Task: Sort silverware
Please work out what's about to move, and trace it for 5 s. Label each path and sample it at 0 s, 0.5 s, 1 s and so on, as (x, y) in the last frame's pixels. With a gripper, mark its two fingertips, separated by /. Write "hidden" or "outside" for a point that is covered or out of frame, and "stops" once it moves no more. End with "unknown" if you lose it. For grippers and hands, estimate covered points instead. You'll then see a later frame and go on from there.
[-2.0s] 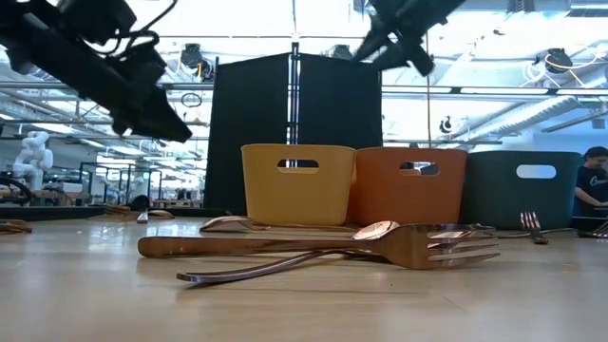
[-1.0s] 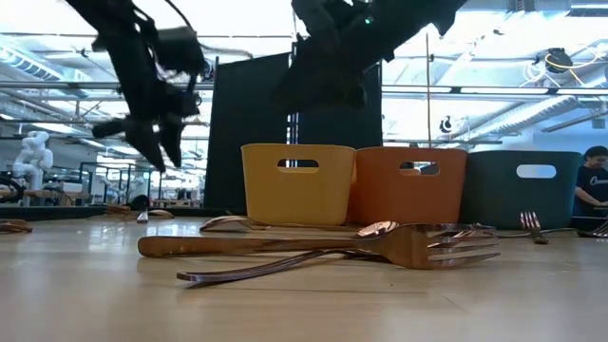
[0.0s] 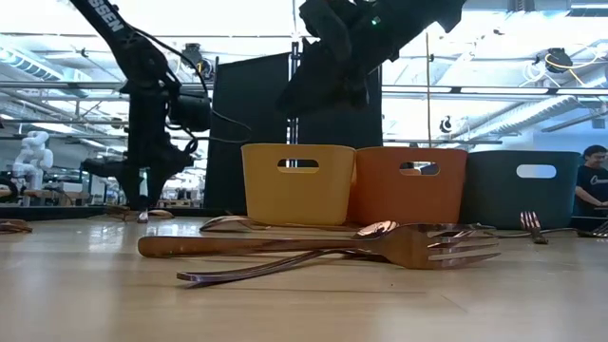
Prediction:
copper knife: (143, 217) (143, 217) (143, 217) (152, 214) (174, 198) (176, 200) (182, 172) (191, 126) (214, 84) (228, 81) (247, 69)
copper fork: (118, 212) (114, 213) (113, 213) (77, 214) stops
robot's left gripper: (151, 205)/(135, 208) (145, 213)/(129, 216) (144, 216)/(130, 218) (145, 214)/(142, 214) (160, 183)/(159, 184) (161, 186)/(160, 186) (164, 158)/(164, 158) (178, 122)/(178, 122) (207, 79)/(207, 79) (217, 86)/(217, 86) (239, 74)/(239, 74)
robot's right gripper: (278, 108)/(287, 115) (278, 108)/(287, 115) (278, 107)/(287, 114) (278, 107)/(287, 114) (284, 85)/(293, 95) (283, 80)/(292, 91) (282, 78)/(292, 88) (267, 67)/(275, 82) (258, 44)/(273, 79) (256, 42)/(273, 81) (250, 23)/(269, 65)

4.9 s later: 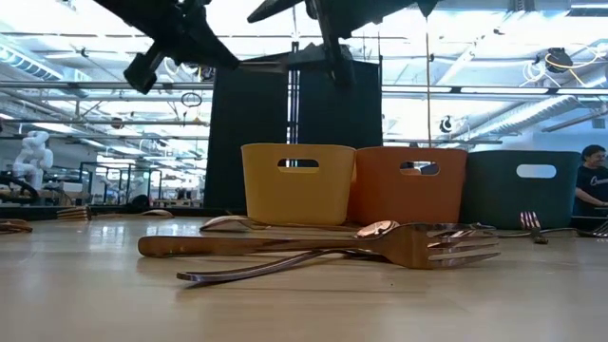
copper knife: (244, 66) (258, 82) (262, 91) (254, 91) (249, 132) (218, 206) (171, 223) stops
robot's left gripper: (237, 70)/(237, 70) (255, 83)/(255, 83) (256, 90)/(256, 90) (257, 89)/(255, 93) (260, 95)/(259, 96) (259, 108)/(259, 108) (216, 111)/(216, 111) (180, 178)/(180, 178) (195, 187)/(195, 187) (208, 216)/(208, 216) (181, 246)/(181, 246)
robot's right gripper: (250, 25)/(269, 67) (246, 67)/(269, 103) (257, 87)/(266, 99) (259, 88)/(259, 88) (247, 64)/(249, 68) (295, 63)/(299, 68) (337, 81)/(340, 84) (316, 105)/(320, 107) (285, 168)/(290, 169) (280, 165)/(285, 167) (280, 167)/(284, 169)

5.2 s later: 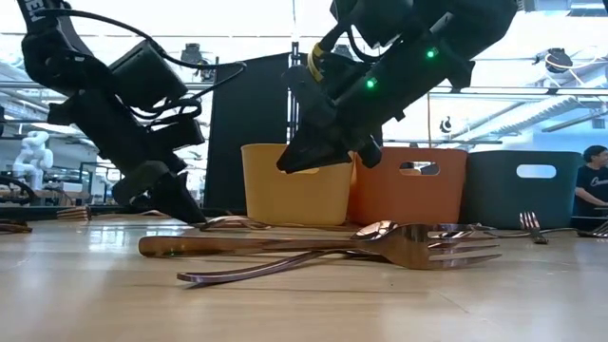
curved copper utensil: (237, 224) (237, 224) (237, 224) (237, 224) (237, 224) (237, 224) (237, 224) (237, 224) (237, 224) (237, 224) (215, 226)
robot's left gripper: (184, 241)/(184, 241) (208, 207)/(208, 207) (193, 225)/(193, 225) (164, 250)/(164, 250) (168, 231)/(168, 231) (224, 197)/(224, 197) (224, 232)/(224, 232) (189, 254)/(189, 254) (178, 234)/(178, 234) (169, 240)/(169, 240) (167, 224)/(167, 224)
robot's right gripper: (280, 167)/(284, 169) (281, 168)/(285, 170) (281, 169)/(285, 171) (280, 169)/(285, 170) (272, 176)/(272, 176) (276, 189)/(276, 189) (276, 190)/(276, 190) (257, 198)/(257, 198) (259, 210)/(259, 210) (253, 226)/(253, 226) (249, 190)/(249, 190)

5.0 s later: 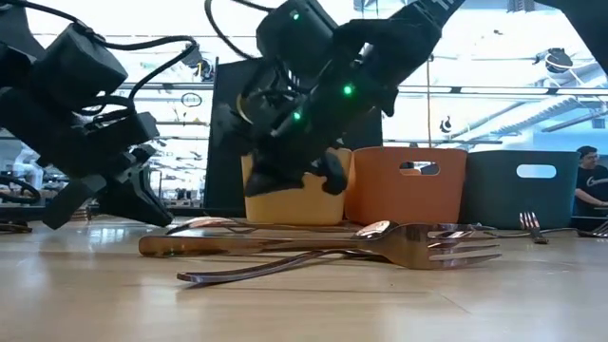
robot's left gripper: (167, 224)/(167, 224) (204, 188)/(204, 188) (208, 180)/(208, 180) (215, 195)/(214, 195) (214, 210)/(213, 210) (214, 215)/(212, 215) (219, 205)/(218, 203) (213, 225)/(210, 227) (211, 235)/(206, 238) (208, 238)/(200, 243) (207, 239)/(199, 244)
robot's right gripper: (249, 190)/(249, 190) (265, 208)/(265, 208) (274, 212)/(274, 212) (270, 213)/(270, 213) (271, 214)/(271, 214) (281, 221)/(281, 221) (275, 212)/(275, 212) (271, 209)/(271, 209) (272, 209)/(272, 209) (271, 212)/(271, 212) (272, 223)/(272, 223)

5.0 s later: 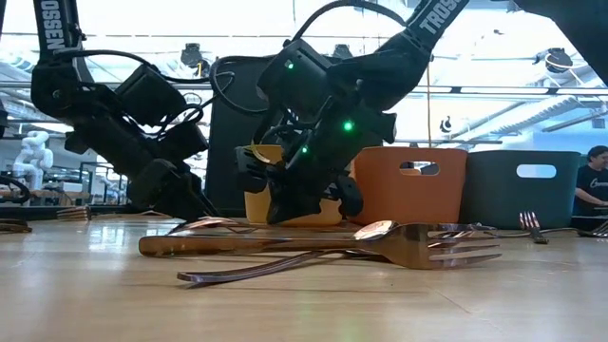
robot's left gripper: (207, 239)/(199, 244) (204, 242)/(196, 246) (203, 243)/(196, 246) (204, 242)/(197, 245) (204, 242)/(197, 245) (204, 242)/(197, 245) (202, 243)/(195, 246) (202, 243)/(196, 246) (202, 243)/(195, 246) (201, 244)/(194, 247) (197, 246)/(196, 246)
robot's right gripper: (272, 223)/(272, 223) (278, 242)/(278, 242) (285, 247)/(285, 247) (272, 221)/(272, 221) (263, 206)/(263, 206) (267, 230)/(267, 230) (268, 228)/(268, 228) (251, 208)/(251, 208) (257, 225)/(257, 225) (266, 239)/(266, 239) (267, 241)/(267, 241)

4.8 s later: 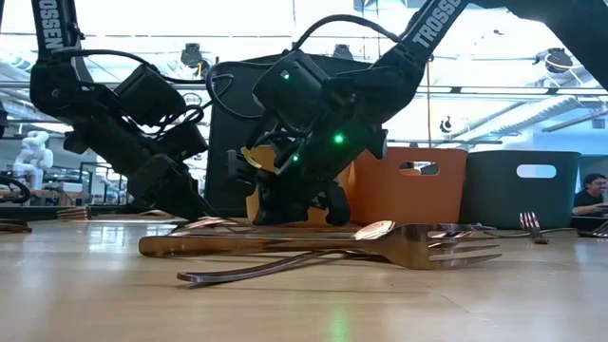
yellow bin: (295, 184) (297, 184) (297, 184) (297, 184) (289, 184) (279, 183) (282, 180) (285, 180) (285, 184) stops
robot's left gripper: (199, 245)/(195, 247) (201, 241)/(200, 241) (205, 231)/(204, 231) (205, 230)/(205, 230) (205, 230)/(205, 230) (205, 230)/(204, 230) (205, 231)/(204, 231) (204, 231)/(203, 231) (201, 234)/(200, 234) stops
robot's right gripper: (268, 241)/(268, 241) (266, 226)/(266, 226) (261, 204)/(261, 204) (261, 202)/(261, 202) (248, 205)/(248, 205) (237, 203)/(237, 203) (239, 196)/(239, 196) (244, 180)/(244, 180) (244, 146)/(244, 146) (231, 201)/(231, 201) (225, 209)/(239, 209)

